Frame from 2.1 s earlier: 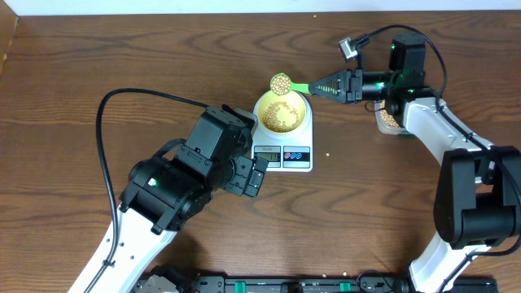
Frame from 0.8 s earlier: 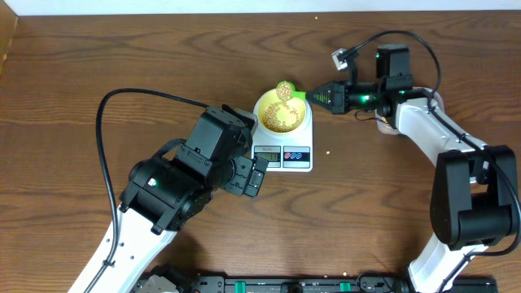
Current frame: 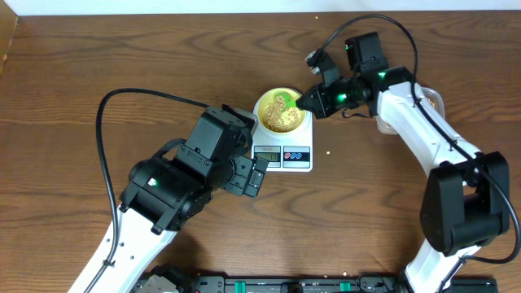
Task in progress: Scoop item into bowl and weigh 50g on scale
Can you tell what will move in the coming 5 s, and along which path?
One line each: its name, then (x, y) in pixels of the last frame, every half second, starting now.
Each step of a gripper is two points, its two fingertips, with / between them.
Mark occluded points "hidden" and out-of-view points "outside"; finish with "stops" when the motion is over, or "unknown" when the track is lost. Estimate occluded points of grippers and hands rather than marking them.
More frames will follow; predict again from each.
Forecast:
green plastic scoop: (292, 101) (290, 100) (288, 99) (286, 97) (289, 92) hidden hidden (431, 111) (425, 108) (421, 112) (416, 119)
robot's right gripper: (299, 103)/(299, 103) (296, 100)/(296, 100) (299, 103)/(299, 103) (294, 102)/(294, 102) (299, 96)/(299, 96) (403, 89)/(403, 89) (453, 98)/(453, 98) (432, 105)/(432, 105) (424, 105)/(424, 105) (422, 110)/(422, 110) (412, 115)/(412, 115)

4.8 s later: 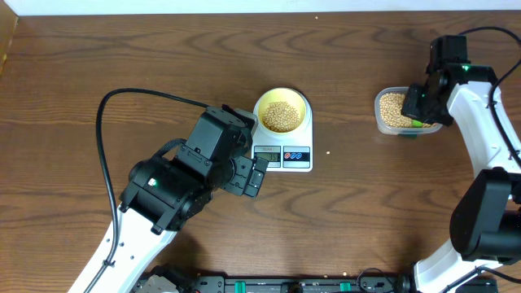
green plastic scoop: (418, 119) (414, 119) (414, 116) (411, 111) (412, 108) (420, 96) (418, 83) (384, 70) (347, 55) (327, 59) (316, 65)
robot's right gripper: (416, 114)/(416, 114) (416, 114)/(416, 114) (425, 117)/(425, 117) (416, 112)/(416, 112) (426, 108)/(426, 108) (436, 103)/(436, 103) (438, 88)/(438, 88) (395, 76)/(395, 76) (360, 56)/(360, 56) (342, 61)/(342, 61) (334, 67)/(334, 67)

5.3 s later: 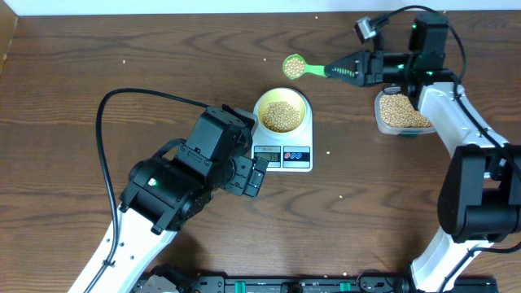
green plastic scoop: (309, 69) (306, 77) (303, 85) (302, 93) (301, 102) (300, 107) (298, 106) (297, 105) (297, 104) stops
robot's right gripper: (325, 71)/(325, 71) (319, 77)/(319, 77) (314, 86)/(314, 86) (313, 94)/(313, 94) (309, 105)/(309, 105) (313, 102)/(313, 102) (307, 106)/(307, 106) (308, 104)/(308, 104) (307, 105)/(307, 105) (304, 99)/(304, 99) (303, 101)/(303, 101)

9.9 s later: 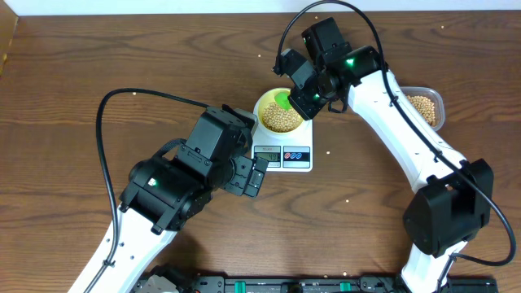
green plastic scoop: (287, 100) (286, 100) (289, 96) (314, 82) (360, 83) (419, 95) (412, 106) stops
robot's right gripper: (294, 102)/(294, 102) (293, 102)/(293, 102) (295, 97)/(295, 97) (323, 80)/(323, 80) (383, 84)/(383, 84) (421, 92)/(421, 92) (411, 103)/(411, 103) (390, 102)/(431, 105) (406, 94)/(461, 92) (474, 194)/outside (457, 188)/(507, 209)

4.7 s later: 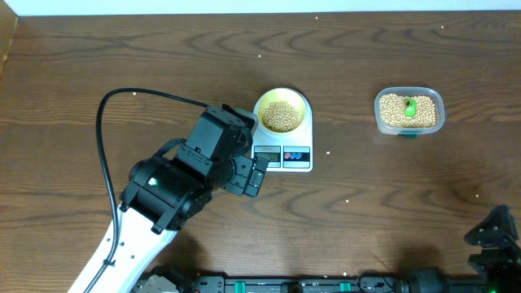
robot's left gripper: (222, 146)/(263, 166) (222, 146)/(263, 166) (222, 146)/(263, 166) (222, 146)/(263, 166) (222, 146)/(263, 166) (222, 146)/(263, 166) (222, 146)/(263, 166) (222, 146)/(263, 166) (167, 136)/(216, 147) (108, 165)/(164, 165) (151, 160)/(194, 165)
robot's right gripper: (504, 205)/outside (423, 186)/(479, 190) (397, 178)/(446, 178) (387, 180)/(432, 181) stops

